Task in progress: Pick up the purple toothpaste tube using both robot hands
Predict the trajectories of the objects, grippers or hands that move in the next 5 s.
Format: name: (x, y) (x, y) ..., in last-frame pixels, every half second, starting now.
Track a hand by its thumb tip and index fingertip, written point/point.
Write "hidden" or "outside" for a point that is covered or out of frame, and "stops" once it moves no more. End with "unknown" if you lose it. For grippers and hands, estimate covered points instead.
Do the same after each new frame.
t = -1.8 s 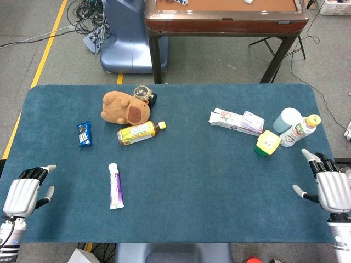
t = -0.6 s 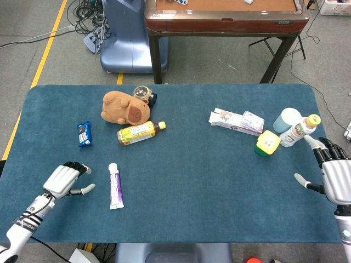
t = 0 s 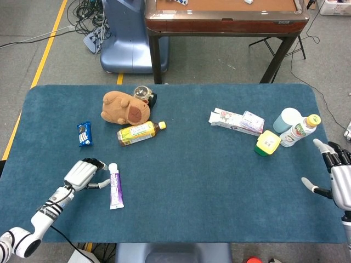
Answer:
purple and white toothpaste tube: (116, 186) (121, 187) (123, 188) (124, 188) (124, 187) hidden (123, 187) (115, 180) (108, 177) stops
left robot hand: (110, 181)/(106, 168) (127, 186)/(126, 171) (131, 192)/(139, 169) (130, 195)/(144, 166) (131, 201)/(146, 173) (133, 199)/(149, 174) (130, 194)/(147, 172) (117, 185)/(136, 163) (108, 182)/(126, 159) (103, 184)/(117, 161) (105, 186)/(113, 165)
right robot hand: (303, 179)/(314, 140) (307, 181)/(320, 143) (308, 183)/(322, 144) (308, 185)/(322, 147) (308, 187)/(322, 149) (308, 188)/(322, 150) (308, 188)/(322, 150) (306, 187)/(319, 149) (305, 187)/(318, 149) (305, 187)/(318, 149) (307, 188)/(321, 151)

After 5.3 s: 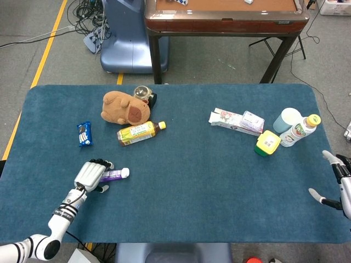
purple and white toothpaste tube: (106, 176) (107, 178) (107, 178) (107, 177) (112, 173) (124, 171) (136, 171) (141, 172) (142, 171) (141, 169) (140, 168)
left robot hand: (108, 187)/(112, 167) (110, 190)/(114, 171) (107, 184)/(112, 171) (108, 181)/(111, 171) (113, 177)/(115, 167) (125, 175)/(127, 165) (136, 175)/(138, 166) (141, 177)/(143, 167) (141, 176)/(143, 166) (138, 174)/(140, 164) (136, 173)/(138, 163)
right robot hand: (310, 190)/(324, 152) (310, 190)/(324, 152) (311, 190)/(325, 152) (309, 190)/(322, 152) (287, 189)/(291, 153) (238, 190)/(228, 160) (196, 191)/(179, 168) (179, 189)/(160, 168) (178, 187)/(160, 166) (181, 185)/(164, 164) (178, 186)/(163, 163)

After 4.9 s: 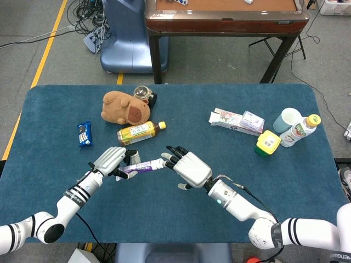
purple and white toothpaste tube: (140, 168) (139, 168) (144, 172) (148, 168) (149, 165) (149, 163) (149, 162) (150, 160) (149, 159) (149, 158) (148, 157)
left robot hand: (137, 173)/(138, 163) (135, 173)/(137, 164) (140, 177)/(142, 167) (144, 173)/(146, 164) (147, 170)/(148, 160) (148, 168)/(149, 159) (148, 167)/(149, 157) (148, 165)/(149, 156) (148, 163)/(148, 154) stops
right robot hand: (179, 185)/(163, 163) (177, 187)/(163, 162) (167, 184)/(157, 141) (154, 182)/(147, 139) (149, 179)/(143, 135) (144, 177)/(140, 133) (143, 174)/(141, 130) (146, 170)/(145, 126) (149, 169)/(148, 124) (148, 168)/(148, 122) (145, 167)/(145, 121)

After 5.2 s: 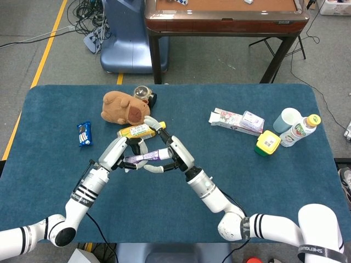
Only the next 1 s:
purple and white toothpaste tube: (148, 157) (143, 162) (137, 172)
left robot hand: (147, 161)/(146, 153) (142, 166)/(141, 158) (137, 176)/(137, 168)
right robot hand: (144, 167)/(144, 121) (156, 167)/(154, 119) (180, 162)/(178, 115)

